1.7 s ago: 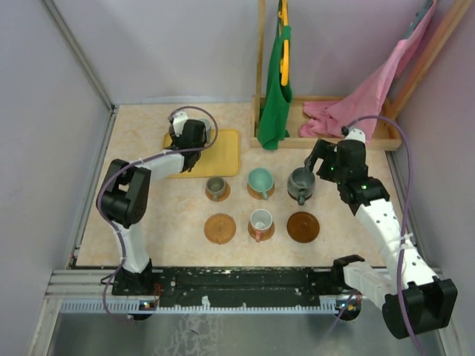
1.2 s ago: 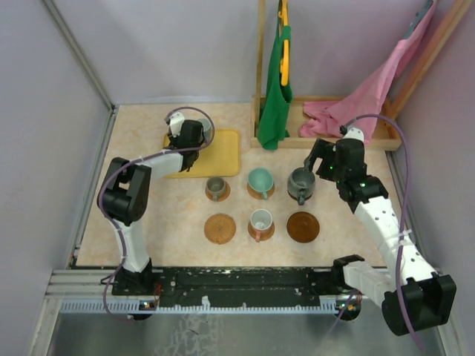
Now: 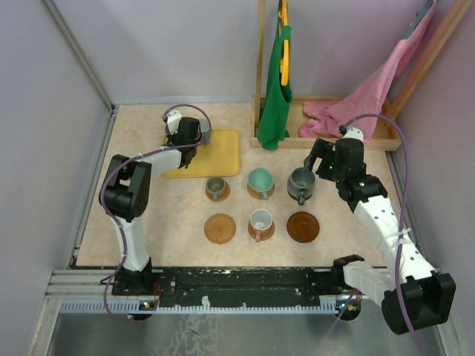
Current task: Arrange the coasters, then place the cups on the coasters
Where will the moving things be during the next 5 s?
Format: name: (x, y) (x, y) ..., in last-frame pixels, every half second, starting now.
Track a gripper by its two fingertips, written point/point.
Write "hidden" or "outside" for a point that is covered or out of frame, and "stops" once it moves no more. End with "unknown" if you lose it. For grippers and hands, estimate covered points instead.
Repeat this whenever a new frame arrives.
purple mug: hidden hidden hidden (204, 138) (228, 151) (262, 169) (284, 187) (296, 204) (300, 214) (303, 218) (305, 221)
robot's left gripper: (182, 144)/(185, 142) (180, 142)/(183, 141) (180, 138)/(184, 136) (200, 152)/(203, 151) (227, 175)/(231, 175) (262, 186)/(266, 186) (282, 204)/(286, 205) (290, 221)/(294, 222) (294, 231)/(298, 232) (299, 232)/(303, 233) (301, 234)/(304, 235)
robot's right gripper: (307, 160)/(330, 167) (305, 163)/(328, 170) (309, 162)/(332, 170) (322, 156)/(345, 166) (334, 152)/(357, 165) (343, 149)/(365, 164) (345, 150)/(367, 166) (347, 153)/(368, 170) stops

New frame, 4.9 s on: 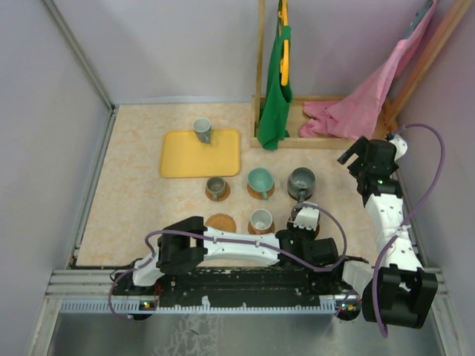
robot's left gripper: (300, 234)/(304, 235) (300, 235)/(304, 235) (300, 235)/(304, 236) (297, 237)/(307, 239) (295, 235)/(310, 237) (279, 213)/(296, 217) (217, 162)/(234, 163) (198, 140)/(212, 139) (202, 135)/(214, 134) (201, 136)/(211, 134) (203, 138)/(210, 136)

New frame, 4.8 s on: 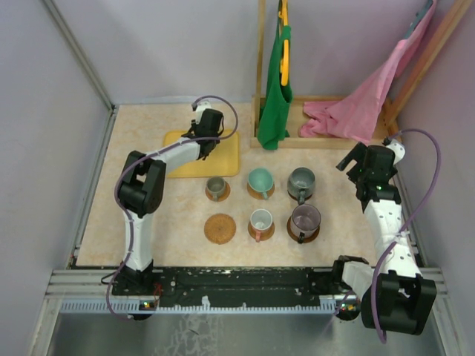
light grey-blue mug: hidden hidden hidden hidden hidden hidden (218, 199) (215, 217) (213, 222) (215, 224) (216, 225)
robot's left gripper: (202, 138)/(210, 136) (203, 137)/(208, 136) (203, 137)/(206, 137) (201, 135)/(203, 135) (211, 143)/(213, 143) (219, 180)/(221, 180) (216, 216)/(219, 216) (212, 233)/(214, 233) (212, 235)/(215, 235) (215, 235)/(218, 234) (215, 236)/(219, 236)
robot's right gripper: (345, 163)/(366, 179) (345, 163)/(366, 179) (346, 163)/(366, 178) (345, 162)/(365, 178) (341, 161)/(361, 176) (339, 160)/(359, 174) stops

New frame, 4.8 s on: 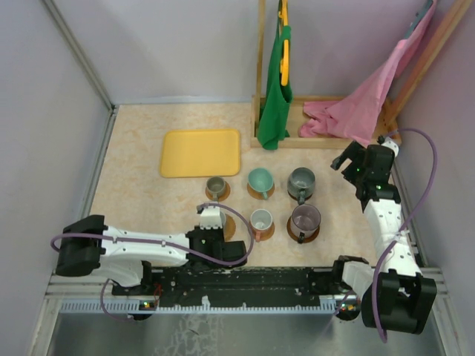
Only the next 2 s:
robot's left gripper: (216, 235)/(218, 235) (213, 237)/(223, 236) (208, 234)/(223, 232) (205, 213)/(229, 211) (202, 183)/(228, 184)
robot's right gripper: (336, 161)/(356, 175) (336, 161)/(356, 175) (335, 161)/(355, 175) (327, 159)/(348, 172) (317, 163)/(339, 173)

